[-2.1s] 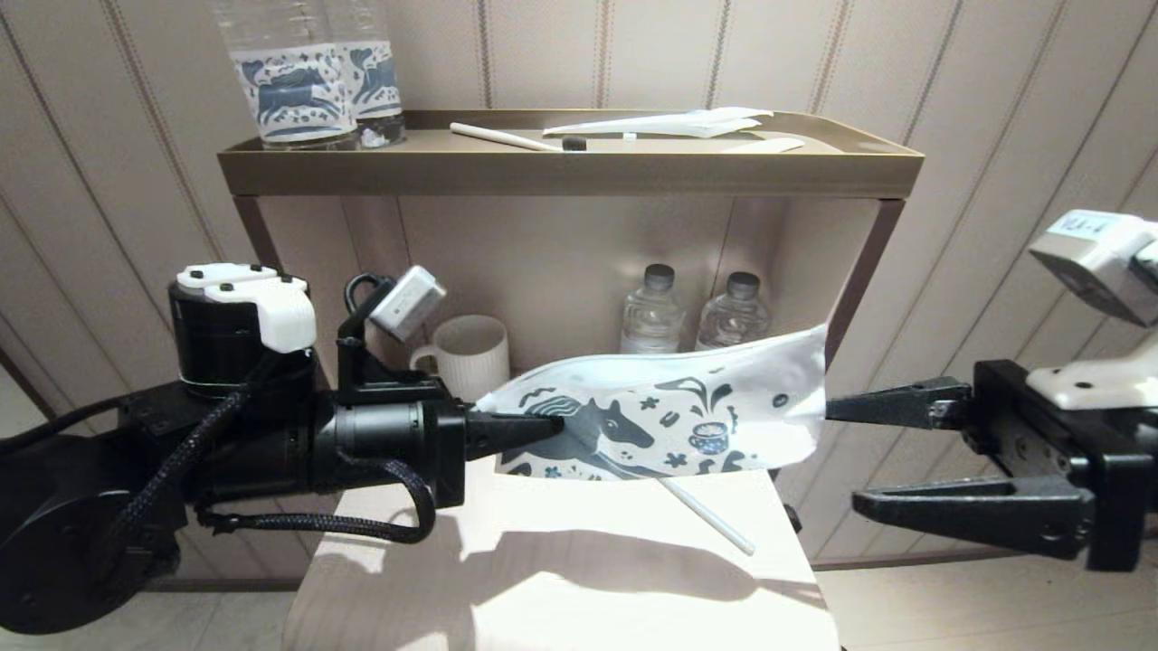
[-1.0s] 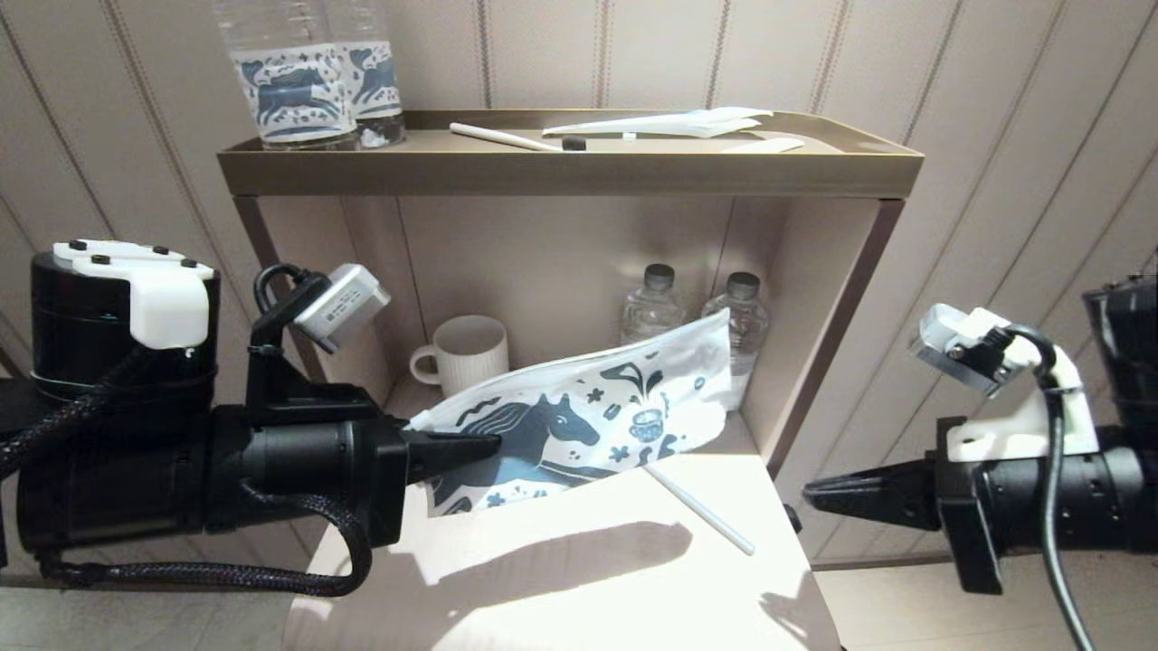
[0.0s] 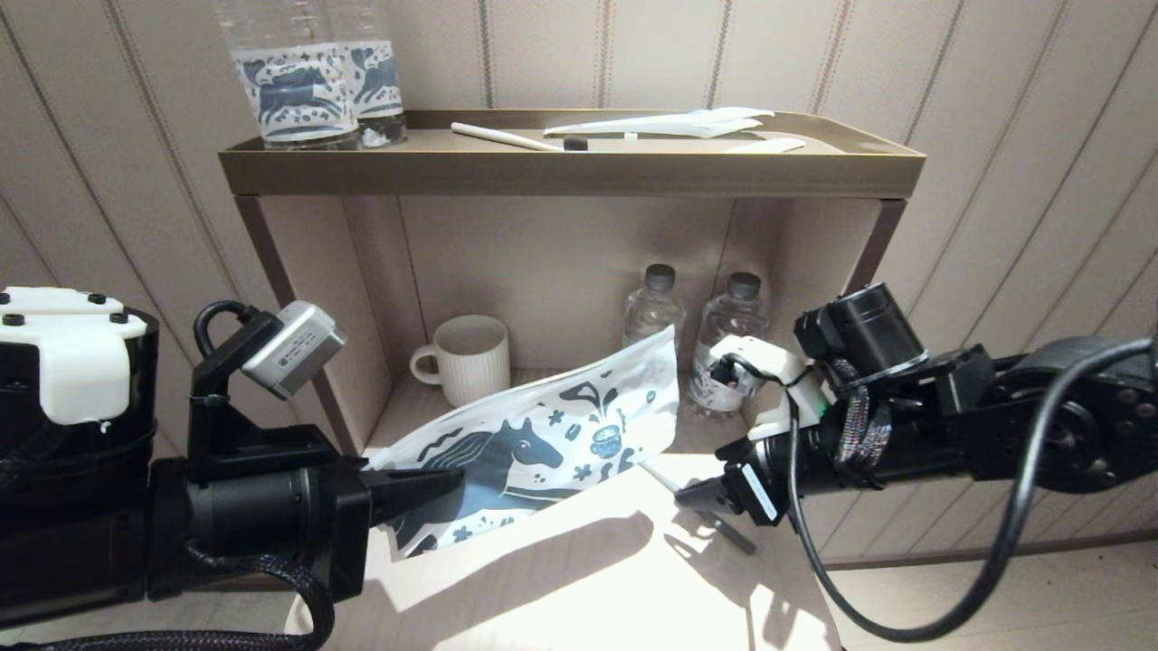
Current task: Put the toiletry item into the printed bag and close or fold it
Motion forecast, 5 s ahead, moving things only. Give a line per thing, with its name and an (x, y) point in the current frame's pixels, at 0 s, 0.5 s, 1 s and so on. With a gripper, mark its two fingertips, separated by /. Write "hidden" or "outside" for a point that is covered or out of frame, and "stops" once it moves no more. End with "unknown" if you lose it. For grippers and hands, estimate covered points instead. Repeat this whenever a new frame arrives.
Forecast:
horse-print zip bag: (530, 447) (527, 452) (524, 457) (525, 465) (529, 473) (532, 482) (544, 476) (553, 472) (559, 474) (565, 477) (579, 481)
toothbrush with dark bristles: (688, 499) (688, 499) (688, 499) (720, 489) (773, 472) (827, 456) (807, 480) (783, 508) (781, 526) (780, 544) (759, 543)
robot's left gripper: (461, 471)/(463, 472) (458, 478)/(460, 480) (457, 481)/(459, 483) (456, 488)/(458, 490) (466, 498)/(468, 501) (477, 501)/(478, 505) (517, 444)/(518, 447) (551, 449)/(552, 452) (548, 454)/(549, 458) stops
robot's right gripper: (676, 498)/(717, 453) (673, 520)/(721, 466) (678, 524)/(715, 479) (704, 511)/(707, 508) (746, 506)/(750, 501) (833, 476)/(836, 471) (824, 489)/(826, 481) (777, 531)/(779, 523) (784, 529)/(785, 522) (811, 573)/(812, 564) (788, 571)/(789, 562)

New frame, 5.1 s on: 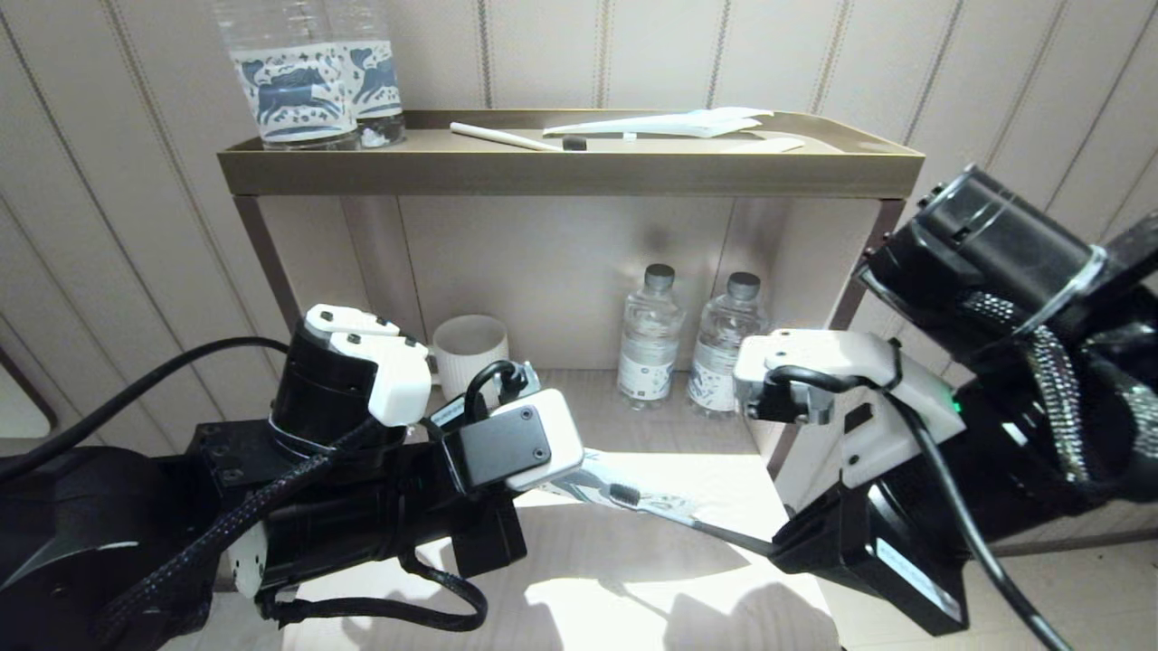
horse-print zip bag: (584, 483) (607, 487) (590, 495) (584, 497) (577, 499) (581, 501) (586, 501) (597, 496) (626, 506) (665, 545) (733, 541)
toothbrush with dark bristles: (751, 541) (750, 528) (787, 562) (765, 552) (744, 542) (696, 523) (659, 507) (639, 495) hidden hidden hidden
robot's left gripper: (556, 460)/(557, 464) (560, 468)/(561, 471) (561, 470)/(563, 473) (561, 475)/(562, 479) (565, 476)/(566, 480) (577, 485)/(578, 489) (577, 496)/(578, 500) (588, 505)/(589, 509) (588, 528)/(589, 532) (618, 526)/(619, 530) (658, 523)/(660, 527)
robot's right gripper: (774, 563)/(775, 555) (775, 549)/(777, 541) (816, 586)/(817, 577) (809, 583)/(809, 574) (768, 565)/(770, 557) (706, 532)/(708, 525) (687, 525)/(689, 518) (661, 502)/(664, 496) (666, 529)/(692, 457) (738, 558)/(750, 424) (693, 499)/(708, 379)

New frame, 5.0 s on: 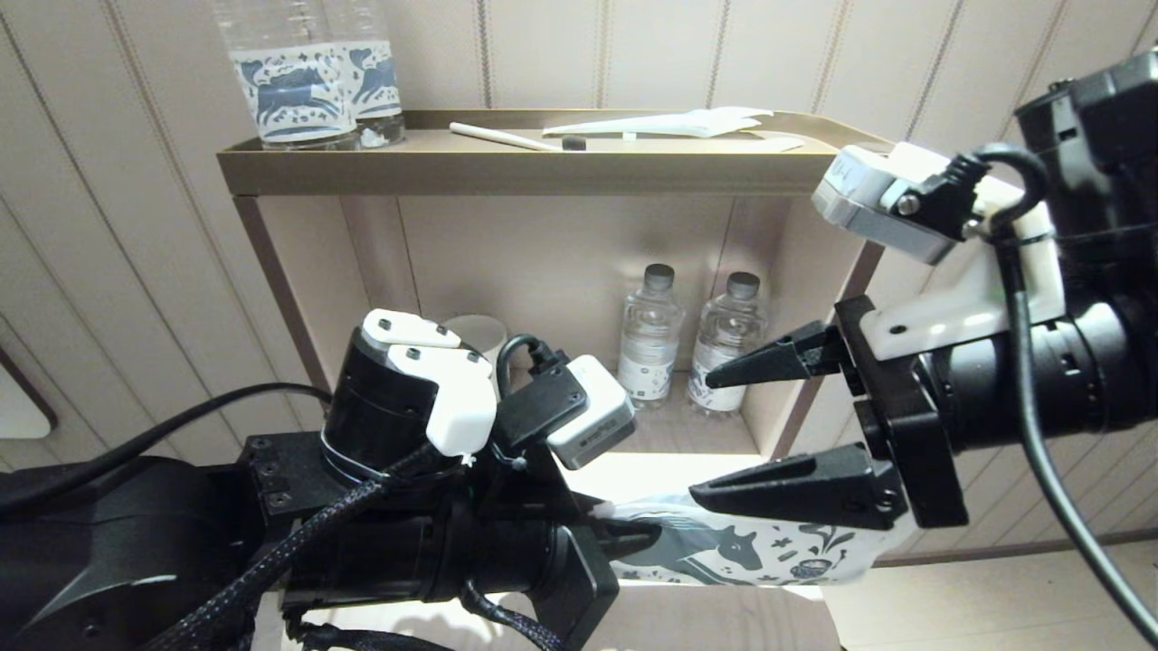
horse-print zip bag: (733, 541) (761, 543) (776, 532) (732, 487) (705, 474) (702, 461) (703, 459) (705, 457) (707, 453) (709, 438) (706, 419)
robot's left gripper: (658, 523)/(660, 527) (667, 521)/(670, 525) (683, 515)/(686, 518) (642, 480)/(644, 483) (614, 466)/(616, 468) (611, 443)/(613, 445) (619, 439)/(621, 442) (620, 440)/(622, 442) (625, 441)/(634, 453) (608, 412)/(654, 469) (581, 360)/(643, 422)
robot's right gripper: (693, 499)/(708, 379) (682, 499)/(702, 382) (670, 449)/(685, 387) (730, 391)/(730, 388) (760, 401)/(762, 368) (764, 466)/(756, 381) (738, 489)/(733, 395) (724, 461)/(724, 418) (723, 441)/(723, 436) (741, 414)/(740, 410) (753, 399)/(752, 395)

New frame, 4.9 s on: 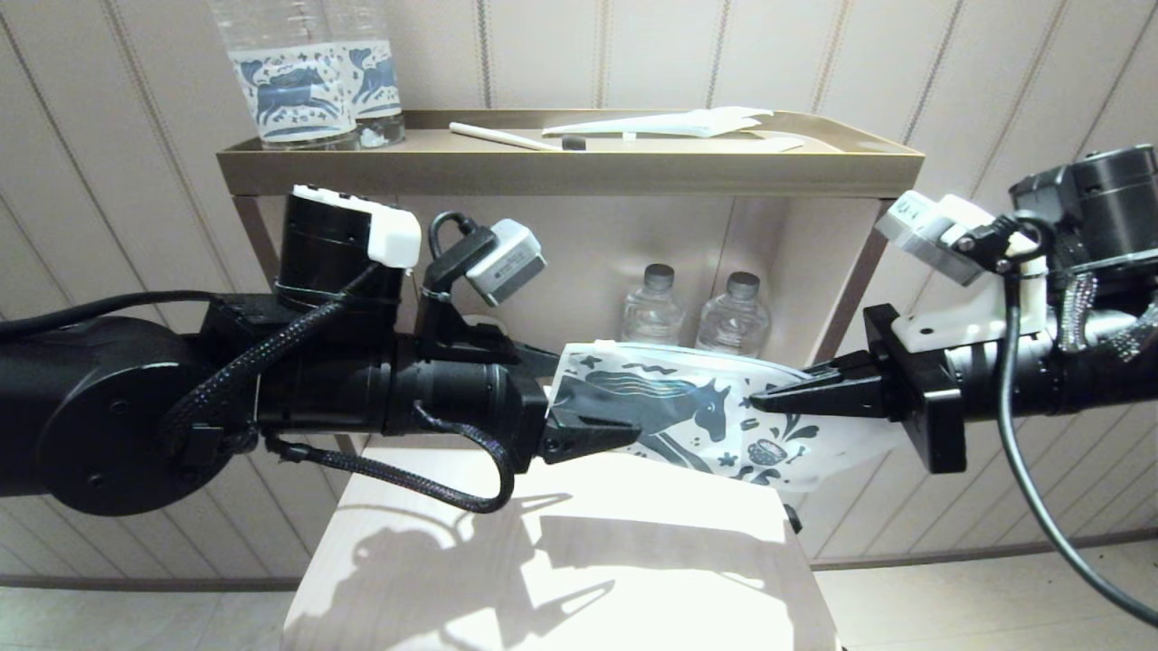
horse-print zip bag: (707, 418) (698, 424) (689, 430) (682, 441) (677, 447) (677, 449) (682, 460) (693, 477) (705, 493) (712, 505) (708, 506)
robot's left gripper: (585, 366)/(645, 427) (582, 349)/(648, 421) (609, 359)/(666, 455) (610, 363)/(666, 464) (614, 367)/(671, 470) (625, 392)/(657, 451) (644, 422)/(645, 424) (643, 425)/(644, 428) (674, 480)/(676, 483) stops
robot's right gripper: (753, 399)/(753, 395) (745, 403)/(745, 400) (741, 415)/(740, 411) (733, 426)/(732, 422) (725, 431)/(724, 428) (725, 431)/(723, 427) (721, 437)/(720, 433) (722, 451)/(715, 428) (736, 466)/(711, 394) (651, 483)/(642, 384) (614, 480)/(616, 376)

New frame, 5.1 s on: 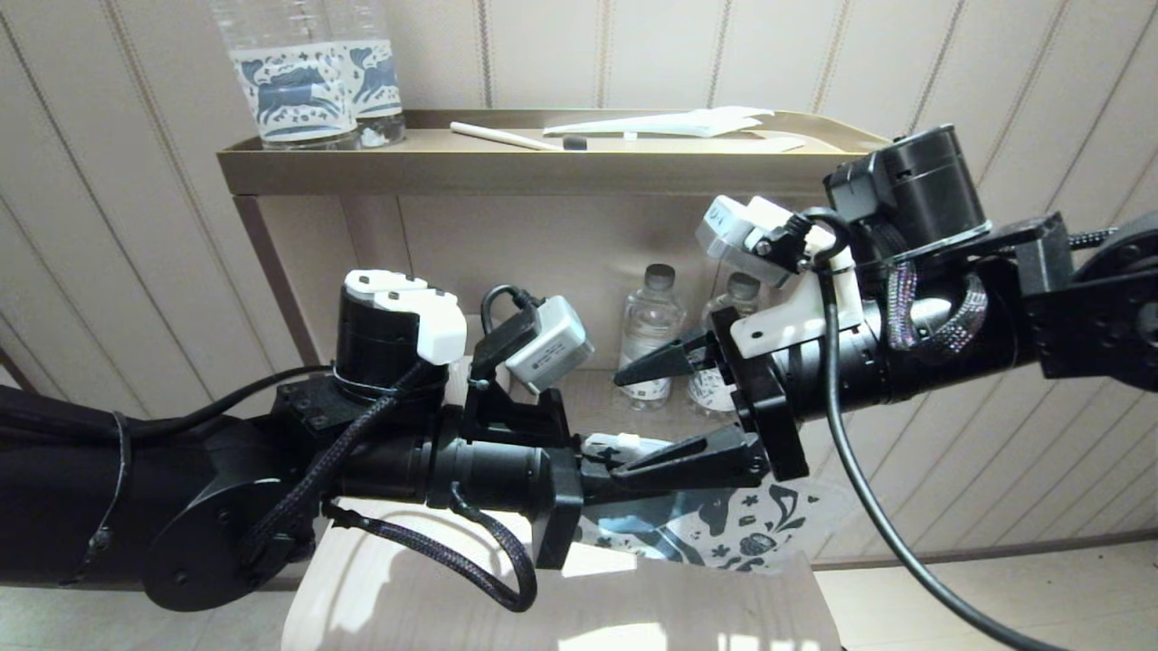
horse-print zip bag: (707, 506) (707, 511) (707, 508) (709, 510) (709, 513) (712, 515) (717, 514) (714, 523) (723, 535) stops
robot's right gripper: (611, 480)/(614, 376) (609, 484)/(613, 378) (609, 486)/(613, 379) (612, 489)/(616, 381) (611, 448)/(614, 397) (608, 437)/(608, 431) (637, 443)/(637, 437) (668, 458)/(668, 452) (735, 481)/(734, 475) (805, 513)/(803, 507) (856, 557)/(855, 550)

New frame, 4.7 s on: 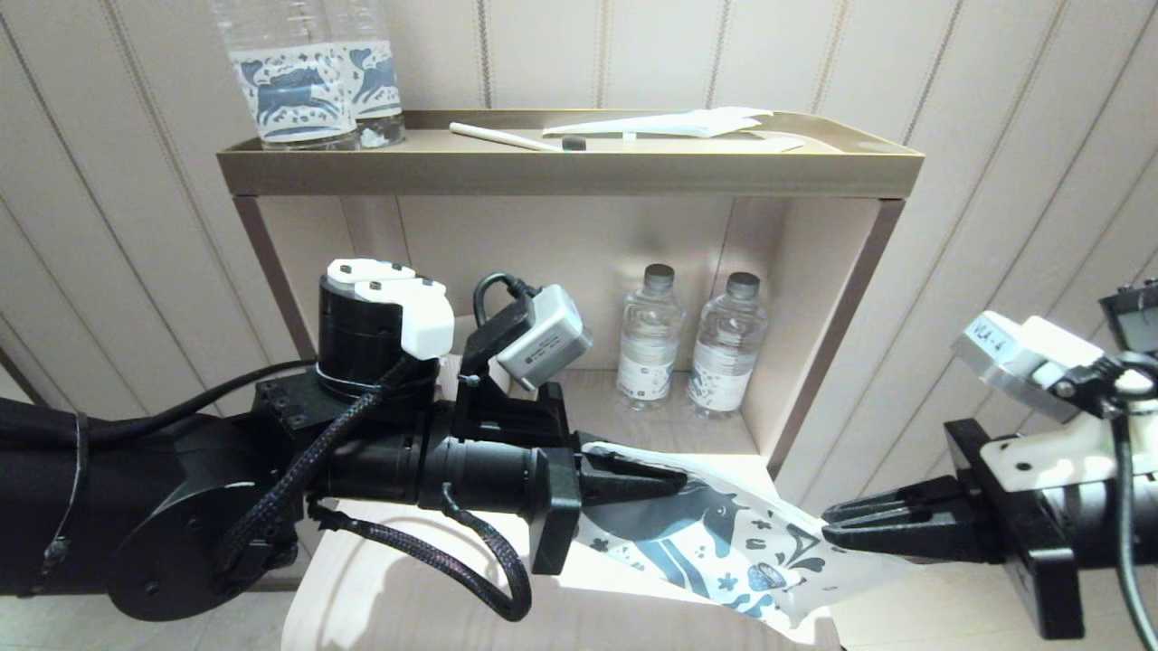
horse-print zip bag: (726, 541) (718, 540) (717, 535) (707, 509) (673, 474) (649, 457) (648, 495) (651, 510) (653, 519) stops
robot's left gripper: (679, 464)/(680, 467) (673, 454)/(674, 456) (668, 448)/(669, 450) (668, 450)/(669, 452) (639, 424)/(640, 426) (614, 409)/(616, 411) (591, 390)/(621, 419) (537, 376)/(572, 407) (357, 417)/(359, 418) outside outside
robot's right gripper: (830, 531)/(829, 524) (877, 574)/(876, 568) (893, 589)/(892, 582) (897, 593)/(887, 523) (923, 528)/(921, 506) (943, 534)/(943, 530) (964, 560)/(963, 555) (963, 568)/(962, 563) (1056, 629)/(1055, 623) outside outside

